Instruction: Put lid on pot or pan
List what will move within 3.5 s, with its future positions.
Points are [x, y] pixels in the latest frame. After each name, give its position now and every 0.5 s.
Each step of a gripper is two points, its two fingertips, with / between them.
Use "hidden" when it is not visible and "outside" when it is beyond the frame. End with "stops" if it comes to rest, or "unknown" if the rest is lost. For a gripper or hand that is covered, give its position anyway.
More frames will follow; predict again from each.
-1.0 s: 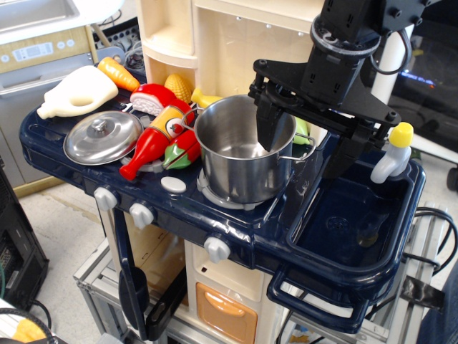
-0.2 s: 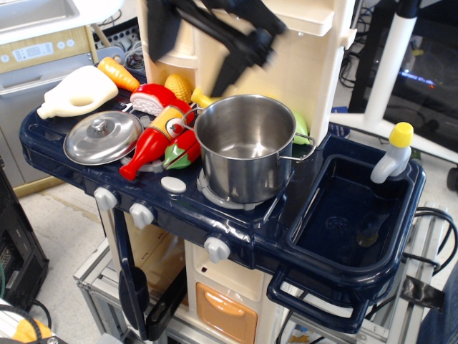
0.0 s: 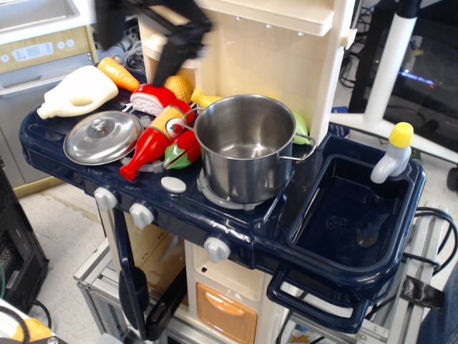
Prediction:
silver metal lid: [103, 138] [103, 138] [103, 138] [102, 137] [101, 136] [106, 138] [130, 98] [198, 106]
black robot gripper: [105, 49]/[156, 87] [79, 86]/[118, 114] [80, 106]/[113, 130] [83, 116]/[110, 135] [89, 125]/[101, 135] [95, 125]/[107, 132] [122, 83]/[135, 89] [184, 90]/[203, 98]

